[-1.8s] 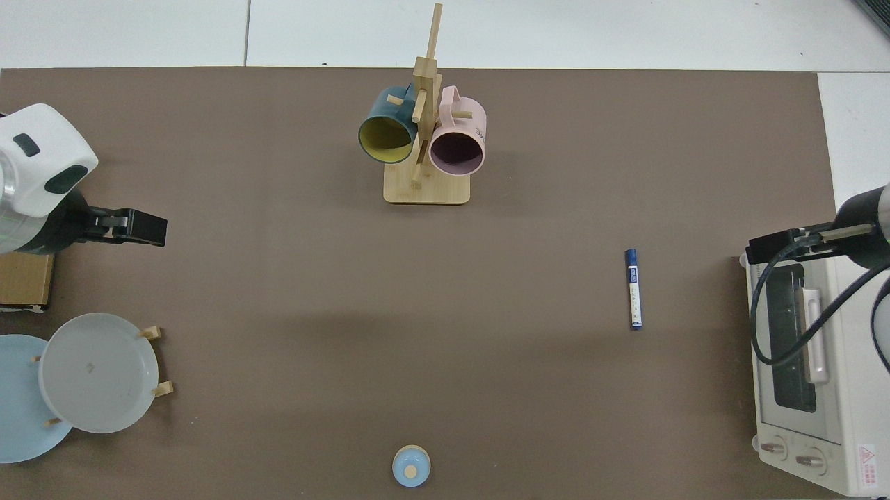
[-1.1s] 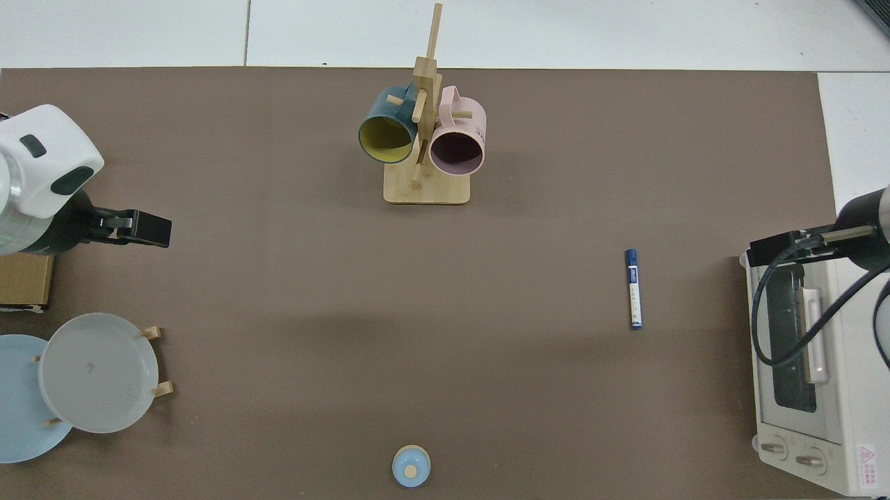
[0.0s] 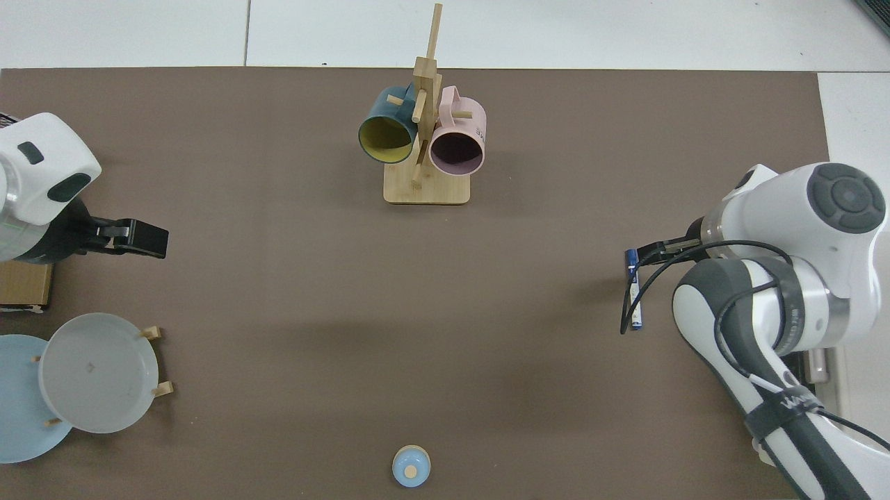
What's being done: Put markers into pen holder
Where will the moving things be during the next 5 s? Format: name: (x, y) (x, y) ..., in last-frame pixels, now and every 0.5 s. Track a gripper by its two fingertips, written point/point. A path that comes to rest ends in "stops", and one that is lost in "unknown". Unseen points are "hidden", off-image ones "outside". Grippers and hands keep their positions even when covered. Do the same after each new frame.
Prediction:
blue and white marker: (634, 289) (634, 289) (634, 289) (634, 289) (613, 281) (557, 269) (477, 265) (413, 266) (380, 262) (354, 275) (347, 278)
robot's left gripper: (161, 250)/(87, 248) (168, 255)/(96, 252) (178, 261)/(107, 257) (191, 272)/(123, 267) (222, 271)/(157, 257) (230, 280)/(177, 249) (248, 286)/(213, 236) (277, 276)/(250, 220) (299, 309)/(281, 250) (301, 313)/(289, 245) (329, 318)/(321, 252)
robot's right gripper: (699, 253)/(646, 261) (657, 270)/(610, 276) (660, 269)/(614, 271) (637, 271)/(628, 271) (623, 260)/(615, 259) (576, 244)/(568, 239) (501, 248)/(494, 241) (442, 255)/(438, 245) (412, 259)/(409, 248) (389, 275)/(387, 264) (375, 279)/(373, 268)

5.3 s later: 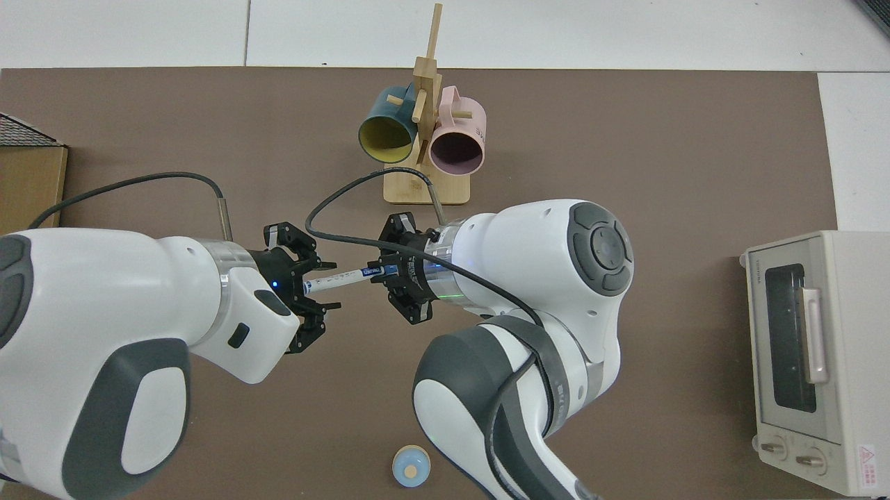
blue and white marker: (343, 279) (340, 279) (315, 283) (195, 273) (92, 275) hidden hidden hidden hidden hidden hidden
robot's left gripper: (335, 304)/(331, 268) (331, 290)/(328, 276) (288, 294)/(285, 280) (170, 286)/(166, 273) outside outside outside outside outside outside outside
robot's right gripper: (377, 278)/(374, 267) (374, 281)/(372, 269) (415, 296)/(396, 238) (548, 268)/(506, 221) (692, 238)/(632, 212) (786, 231)/(719, 227) (788, 249)/(722, 250) (799, 264)/(730, 266) (814, 266)/(743, 268) stops

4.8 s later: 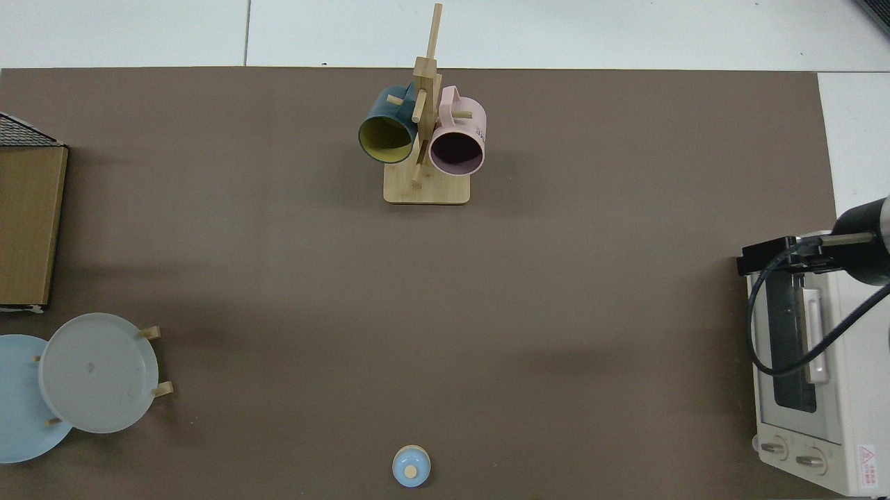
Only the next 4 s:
robot's left gripper: outside outside (62, 187)/(76, 120) (115, 175)/(128, 107) (143, 206)/(105, 147) (169, 231)/(104, 209) (158, 228)/(86, 221) (142, 255)/(66, 255) (150, 258)/(75, 258)

